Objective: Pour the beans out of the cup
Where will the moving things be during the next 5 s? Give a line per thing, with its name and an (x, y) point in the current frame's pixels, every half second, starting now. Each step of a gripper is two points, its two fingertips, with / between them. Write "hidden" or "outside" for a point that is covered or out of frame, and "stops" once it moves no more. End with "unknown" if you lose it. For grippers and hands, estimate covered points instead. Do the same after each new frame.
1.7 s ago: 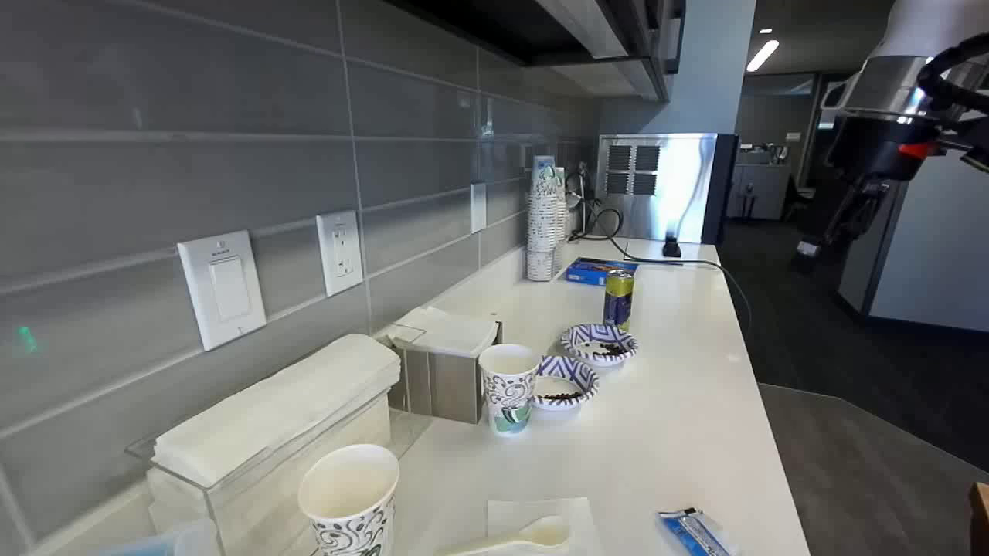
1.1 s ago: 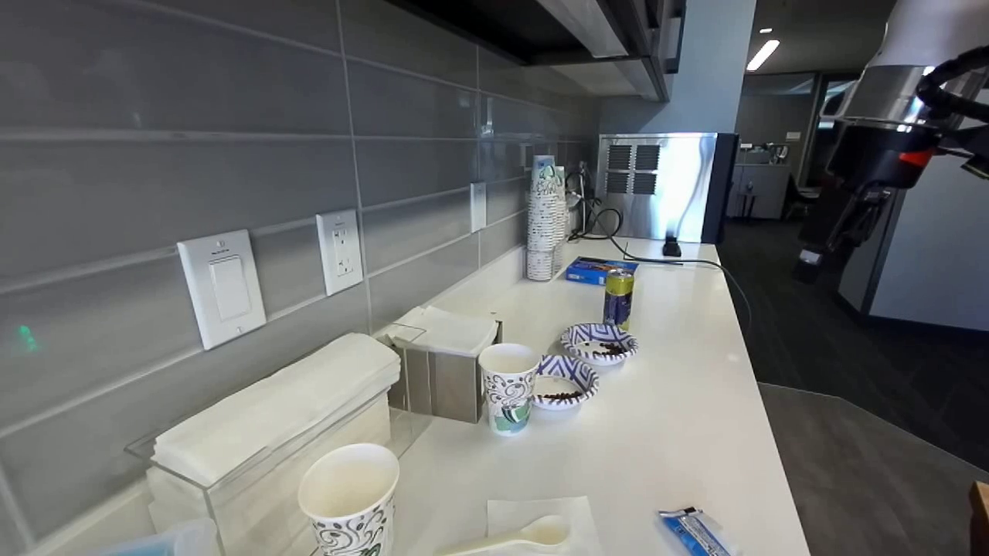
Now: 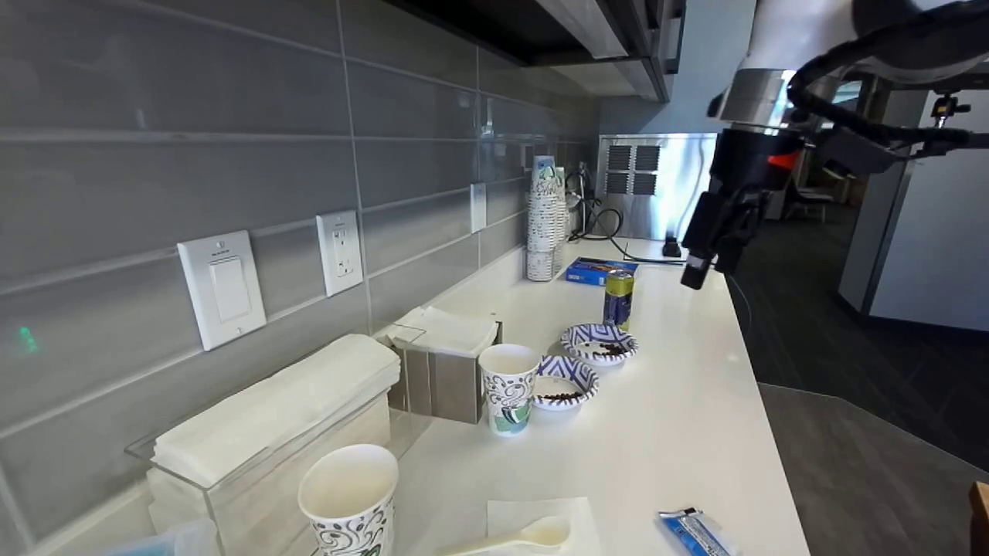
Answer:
patterned paper cup: (508, 389) (508, 389) (508, 389) (508, 389) (508, 389) (508, 389) (508, 389) (506, 389) (506, 390) (509, 385) (517, 367)
gripper: (725, 273)/(696, 287) (626, 283)/(588, 296) (568, 305)/(525, 320) (537, 332)/(490, 346) (533, 332)/(487, 346) (523, 357)/(476, 374) (505, 363)/(468, 378) (480, 373)/(469, 378) (485, 376)/(476, 380) (494, 366)/(492, 367) (509, 344)/(507, 345)

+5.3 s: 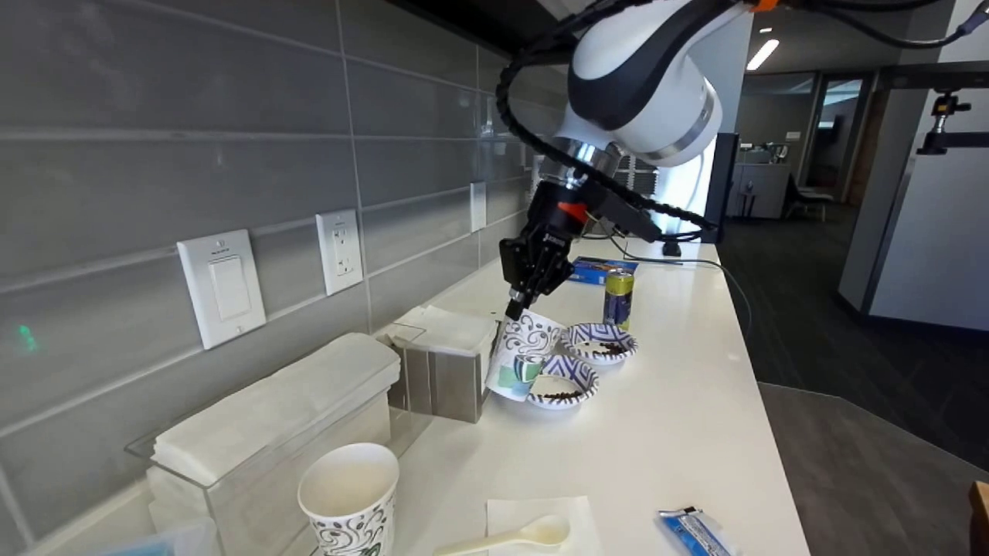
patterned paper cup: (522, 355) (545, 345) (569, 328) (540, 322) (522, 319) (516, 316) (516, 312) (518, 303) (526, 289) (530, 276) (532, 271)
gripper: (516, 321)/(515, 321) (546, 311)/(545, 310) (579, 294)/(579, 293) (550, 290)/(550, 288) (531, 290)/(531, 288) (533, 290)/(533, 288) (532, 287)/(532, 285) (536, 281)/(536, 279) (546, 268)/(547, 266) (551, 258)/(551, 256) (554, 253)/(555, 251)

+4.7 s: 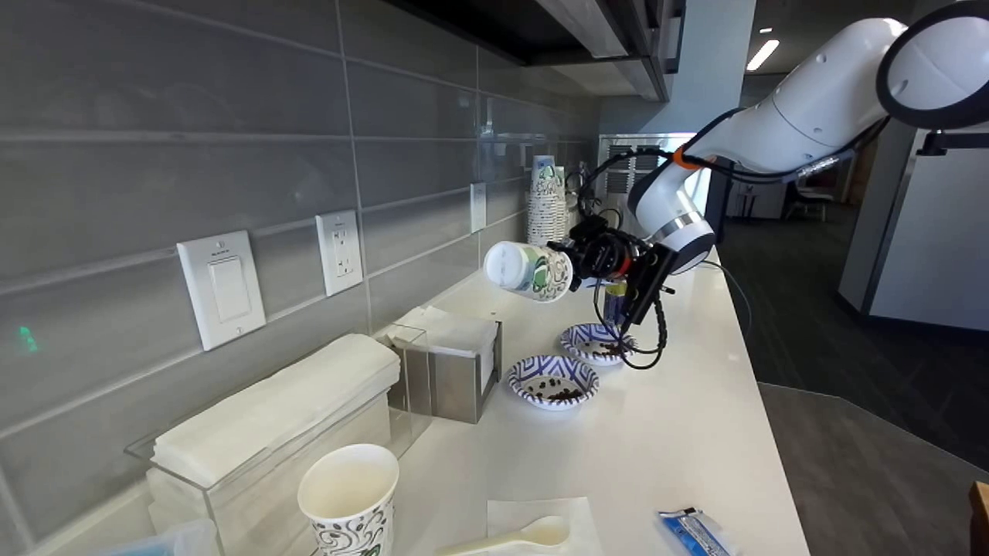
patterned paper cup: (530, 272) (533, 271) (511, 279) (454, 301) (454, 349) (484, 369) (512, 377) (517, 372) (510, 376) (471, 397) (421, 424)
gripper: (551, 255)/(552, 252) (556, 253)/(557, 251) (535, 247)/(536, 245) (475, 263)/(475, 261) (464, 312)/(463, 311) (482, 340)/(480, 341) (509, 365)/(509, 367) (517, 368)/(517, 370) (509, 373)/(509, 376) (457, 376)/(457, 379) (421, 417)/(422, 419)

